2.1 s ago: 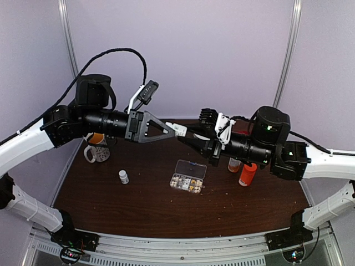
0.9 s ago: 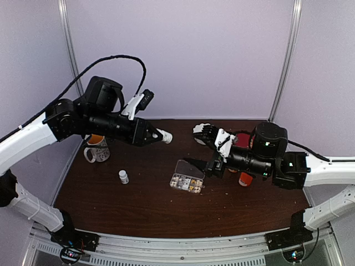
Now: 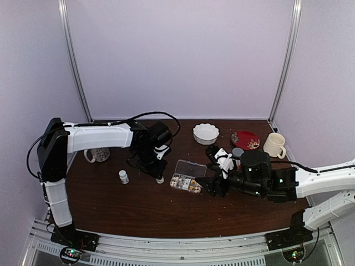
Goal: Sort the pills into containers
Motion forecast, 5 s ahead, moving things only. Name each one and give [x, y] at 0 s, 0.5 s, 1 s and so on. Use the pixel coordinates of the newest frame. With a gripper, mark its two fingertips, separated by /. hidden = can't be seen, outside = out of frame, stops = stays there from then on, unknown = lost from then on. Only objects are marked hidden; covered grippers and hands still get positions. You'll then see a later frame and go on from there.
small white pill bottle: [160, 177] [159, 182] [159, 182] [152, 174] [145, 165] [143, 162] [143, 162] hidden hidden hidden hidden
robot's left gripper: [155, 175]/[160, 178] [149, 180]/[163, 187] [153, 180]/[162, 184] [153, 179]/[159, 182] [140, 161]/[146, 163] [136, 158]/[149, 162] [141, 158]/[154, 162] [158, 185]/[165, 186] [170, 191]/[176, 192] [174, 193]/[179, 194] [176, 192]/[180, 192]
robot's right gripper: [196, 179]/[207, 166] [195, 178]/[207, 165] [195, 179]/[206, 166] [195, 180]/[207, 167] [196, 177]/[208, 165] [198, 163]/[209, 155] [189, 159]/[200, 152] [192, 159]/[200, 155] [191, 166]/[199, 162] [189, 170]/[196, 168] [194, 170]/[199, 168]

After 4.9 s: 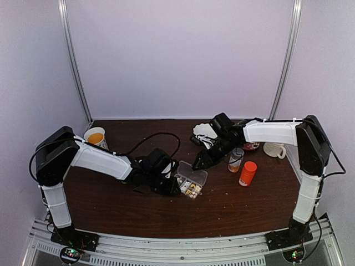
robot's left gripper: [176, 192]/[180, 192] [177, 189]/[181, 190] [173, 189]/[176, 190] [168, 190]/[171, 191] [167, 183]/[175, 184] [172, 180]/[183, 181] [173, 183]/[181, 184] [168, 191]/[169, 191] [179, 191]/[179, 191] stops
robot's right gripper: [193, 169]/[199, 167] [193, 183]/[197, 181] [190, 184]/[193, 182] [188, 188]/[191, 186] [190, 188]/[190, 188] [190, 187]/[190, 187] [190, 187]/[190, 187] [190, 187]/[190, 187] [190, 186]/[190, 186] [191, 184]/[192, 183] [193, 179]/[196, 177]

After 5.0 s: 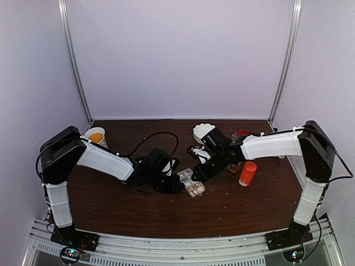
orange pill bottle: [247, 173] [247, 173] [247, 173] [247, 173] [247, 173] [247, 173] [247, 173] [247, 174] [241, 175] [226, 179] [218, 179]
robot's left gripper: [181, 189]/[181, 189] [181, 189]/[181, 189] [182, 188]/[182, 188] [183, 188]/[184, 188] [167, 168]/[167, 168] [117, 162]/[138, 163] [110, 174]/[130, 177] [114, 179]/[131, 182] [119, 179]/[128, 181] [118, 177]/[130, 179] [118, 171]/[133, 174]
robot's right gripper: [193, 179]/[196, 177] [194, 180]/[199, 177] [194, 180]/[198, 178] [194, 179]/[198, 177] [201, 163]/[205, 160] [221, 153]/[241, 146] [237, 165]/[258, 160] [242, 169]/[257, 166] [238, 170]/[248, 168] [222, 174]/[232, 171] [211, 173]/[223, 168]

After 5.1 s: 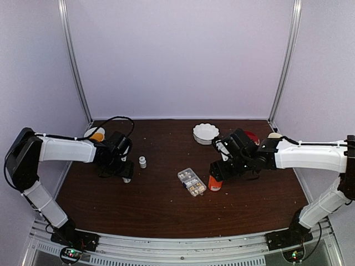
small white pill bottle: [143, 162] [143, 162] hidden hidden hidden [143, 162] [143, 162] [149, 162] [160, 162] hidden hidden
wider white pill bottle: [126, 176] [131, 176] [147, 176] [164, 176] [168, 176] stops
robot's left gripper: [120, 171]/[132, 173] [128, 173]/[135, 174] [156, 172]/[163, 174] [158, 171]/[176, 177] [137, 148]/[156, 152] [138, 158]/[150, 160] [140, 159]/[148, 161] [141, 161]/[146, 162] [165, 160]/[170, 162] [162, 164]/[174, 168] [148, 138]/[165, 144]
robot's right gripper: [210, 173]/[225, 166] [218, 160]/[233, 154] [229, 156]/[244, 151] [242, 153]/[260, 148] [242, 151]/[260, 147] [243, 147]/[261, 143] [244, 147]/[262, 143] [245, 147]/[263, 143] [246, 147]/[263, 144] [247, 148]/[265, 145] [252, 143]/[271, 140]

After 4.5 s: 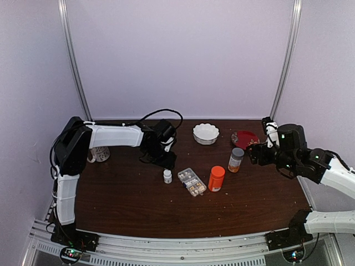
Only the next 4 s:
robot's left gripper: [162, 164]/[174, 168] [148, 138]/[165, 144] [101, 139]/[122, 144] [76, 146]/[97, 149] [70, 146]/[90, 148] [73, 141]/[92, 143] stops
robot's right gripper: [247, 148]/[265, 145] [252, 143]/[271, 140] [260, 149]/[280, 145] [270, 144]/[290, 143] [270, 143]/[288, 144] [268, 137]/[287, 139] stops

